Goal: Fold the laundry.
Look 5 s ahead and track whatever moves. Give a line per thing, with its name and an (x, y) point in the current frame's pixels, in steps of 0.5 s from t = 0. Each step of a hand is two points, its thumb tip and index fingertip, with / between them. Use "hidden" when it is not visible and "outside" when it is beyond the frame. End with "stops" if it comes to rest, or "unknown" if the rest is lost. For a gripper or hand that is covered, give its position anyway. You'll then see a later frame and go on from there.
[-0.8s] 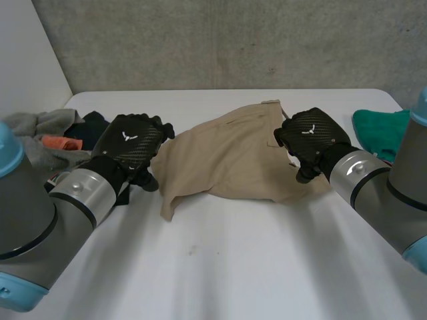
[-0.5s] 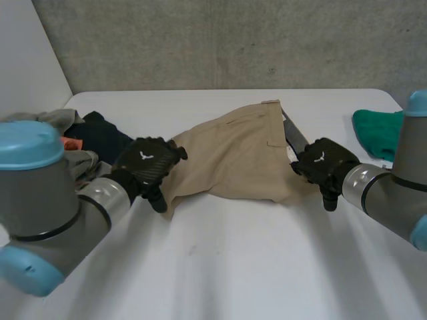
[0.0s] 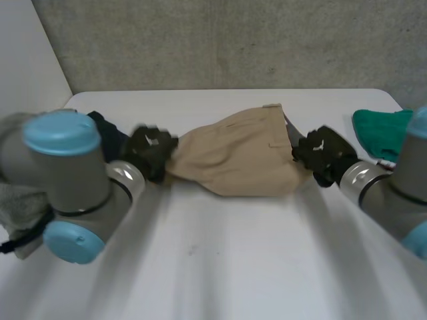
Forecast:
khaki shorts: (239, 155) (189, 200) (180, 208) (177, 206) (189, 187) (213, 176) (216, 185) (218, 165) (220, 167) (240, 137) (240, 159)
left robot hand: (160, 179)/(173, 152) (131, 109)/(138, 93) (119, 183)/(134, 129) (147, 234)/(163, 196) (150, 209)/(162, 188) (134, 126)/(140, 114) (145, 166)/(155, 138) (168, 230)/(180, 179) (187, 217)/(198, 181) (133, 110)/(143, 90) (128, 99)/(139, 85)
right robot hand: (323, 183)/(296, 159) (284, 162)/(271, 140) (270, 197)/(259, 177) (271, 200)/(258, 179) (291, 173)/(270, 147) (306, 135)/(278, 107) (281, 137)/(265, 116) (282, 136)/(269, 112) (293, 147)/(278, 122) (355, 104)/(332, 75) (324, 122)/(306, 104)

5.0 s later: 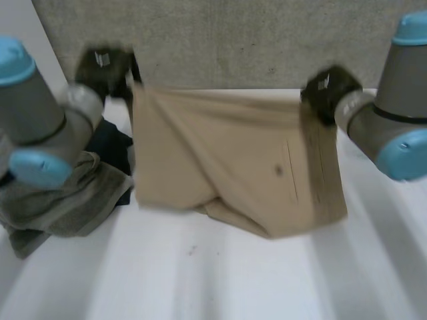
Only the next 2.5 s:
khaki shorts: (240, 159) (231, 111) (231, 140) (231, 150) (232, 178) (234, 199)
left robot hand: (128, 99)/(139, 85) (131, 106)/(142, 91) (141, 189)/(157, 154) (151, 211)/(165, 173) (134, 248)/(160, 214) (120, 276)/(156, 244)
right robot hand: (324, 122)/(306, 104) (314, 112)/(299, 88) (307, 168)/(292, 143) (305, 187)/(289, 162) (325, 221)/(300, 199) (340, 245)/(309, 225)

